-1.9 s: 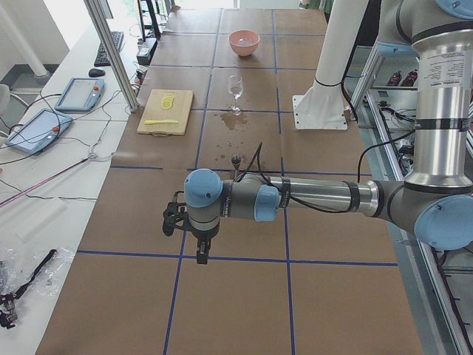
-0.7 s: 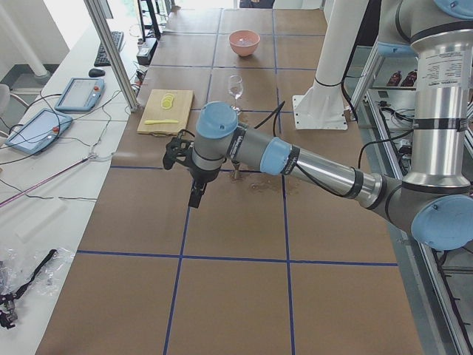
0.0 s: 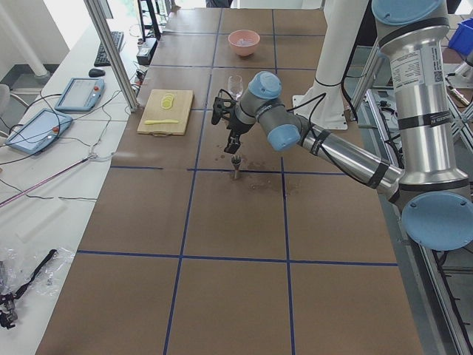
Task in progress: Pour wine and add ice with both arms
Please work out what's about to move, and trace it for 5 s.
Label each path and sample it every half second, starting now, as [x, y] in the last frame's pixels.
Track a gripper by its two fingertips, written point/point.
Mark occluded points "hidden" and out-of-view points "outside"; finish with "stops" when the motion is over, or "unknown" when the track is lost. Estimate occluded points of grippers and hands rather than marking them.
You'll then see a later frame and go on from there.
robot's left gripper: [225, 151]/[228, 131] [238, 154]/[238, 134] [250, 154]/[248, 136] [258, 158]/[255, 141] [256, 169]/[253, 153] [249, 170]/[247, 155] [245, 171]/[243, 156] [238, 172]/[236, 158] [232, 174]/[230, 160] [231, 175]/[229, 162] [231, 176]/[229, 164]
robot's right gripper: [240, 0]/outside [240, 0]/outside [240, 1]/outside [239, 7]/[241, 3] [237, 11]/[240, 6] stops

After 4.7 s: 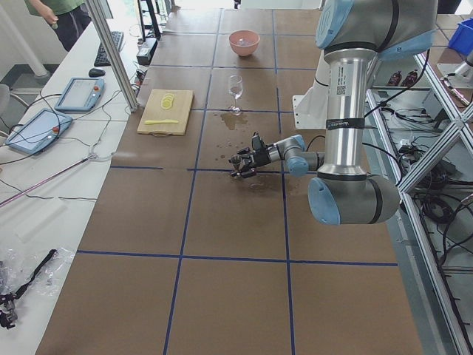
steel jigger: [236, 166] [236, 166] [236, 166] [235, 160] [234, 152] [232, 140] [227, 118] [222, 104] [219, 93] [220, 91] [222, 88]
robot's left gripper: [231, 175]/[229, 163] [230, 175]/[229, 164] [230, 176]/[228, 166] [230, 173]/[229, 170] [230, 164]/[229, 161] [226, 149]/[226, 145] [219, 124]/[219, 120] [212, 107]/[212, 103] [210, 98]/[211, 95] [212, 96]/[212, 93] [214, 94]/[215, 91]
robot's right gripper: [237, 12]/[239, 8] [237, 12]/[240, 8] [237, 12]/[240, 8] [237, 12]/[240, 8] [237, 12]/[240, 8] [238, 14]/[240, 10] [240, 19]/[242, 14] [240, 22]/[242, 17] [241, 27]/[242, 21] [241, 35]/[241, 28] [241, 40]/[241, 33]

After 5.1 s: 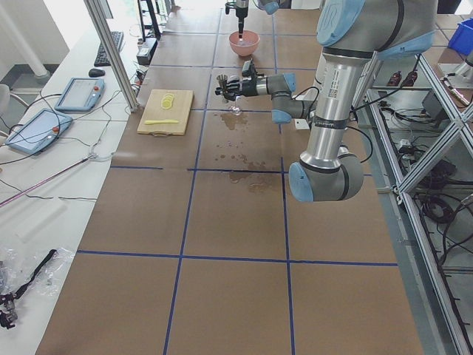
steel jigger: [222, 88] [229, 84] [236, 81] [237, 80] [237, 80] [237, 81] [235, 81] [233, 81] [231, 81] stops
robot's left gripper: [215, 93]/[216, 90] [226, 88]/[227, 86] [229, 85]/[231, 83] [230, 83]/[232, 83] [230, 84]/[232, 84] [228, 84]/[230, 85] [226, 84]/[227, 86] [225, 84]/[226, 86] [223, 84]/[225, 87] [223, 81]/[224, 84] [222, 80]/[224, 83]

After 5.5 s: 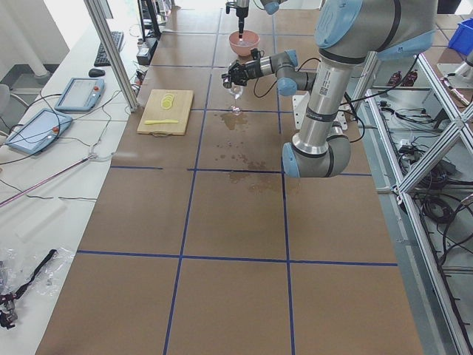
steel jigger: [230, 77] [229, 79] [229, 81] [228, 85] [228, 90] [228, 95] [227, 102] [227, 108] [228, 115] [228, 126] [228, 137]
robot's left gripper: [221, 78]/[223, 81] [220, 78]/[222, 81] [220, 82]/[222, 86] [219, 88]/[221, 91] [219, 92]/[221, 96] [218, 99]/[220, 102] [218, 108]/[220, 111] [218, 109]/[220, 112] [219, 117]/[221, 119] [220, 131]/[221, 131] [220, 145]/[221, 144]
robot's right gripper: [241, 41]/[241, 33] [241, 41]/[241, 34] [241, 43]/[241, 36] [242, 44]/[242, 37] [242, 46]/[242, 39] [242, 46]/[242, 40] [242, 45]/[242, 43] [242, 42]/[242, 40] [240, 34]/[240, 32] [238, 27]/[237, 25] [233, 18]/[233, 17]

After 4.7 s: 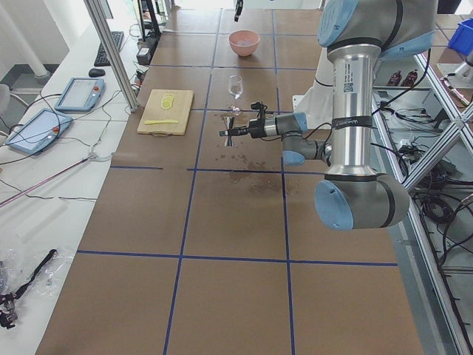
steel jigger: [228, 131] [228, 140] [228, 149] [228, 156] [228, 160] [228, 164] stops
robot's left gripper: [220, 135]/[221, 135] [220, 151]/[221, 149] [221, 158]/[221, 155] [222, 164]/[222, 160] [222, 168]/[223, 164] [222, 169]/[222, 165] [222, 169]/[222, 165] [222, 170]/[222, 165] [222, 171]/[223, 163] [226, 175]/[228, 159] [233, 180]/[235, 164]
robot's right gripper: [236, 24]/[236, 22] [230, 16]/[230, 15] [227, 13]/[227, 13] [227, 15]/[227, 15] [226, 20]/[227, 20] [228, 24]/[228, 25] [230, 28]/[230, 29] [230, 33]/[230, 33] [231, 38]/[231, 39] [231, 43]/[231, 44] [231, 47]/[231, 48]

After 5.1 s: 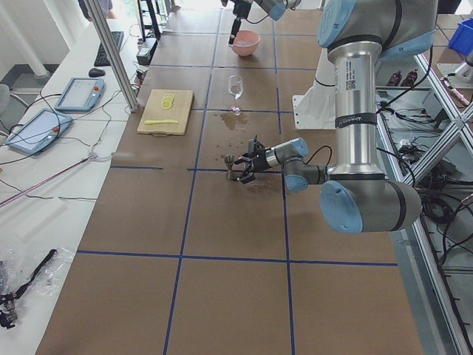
robot's left gripper: [234, 181]/[236, 165] [245, 181]/[247, 165] [257, 167]/[260, 151] [262, 157]/[265, 140] [264, 154]/[267, 137] [264, 151]/[267, 134] [259, 144]/[262, 128] [241, 136]/[247, 120] [215, 122]/[224, 109] [189, 128]/[201, 114] [166, 156]/[180, 139]
robot's right gripper: [232, 48]/[232, 49] [237, 58]/[237, 58] [238, 66]/[238, 66] [237, 74]/[237, 74] [235, 76]/[235, 75] [235, 76]/[235, 75] [235, 73]/[235, 71] [232, 66]/[232, 62] [224, 56]/[223, 49] [217, 47]/[214, 38] [217, 32]/[213, 25]

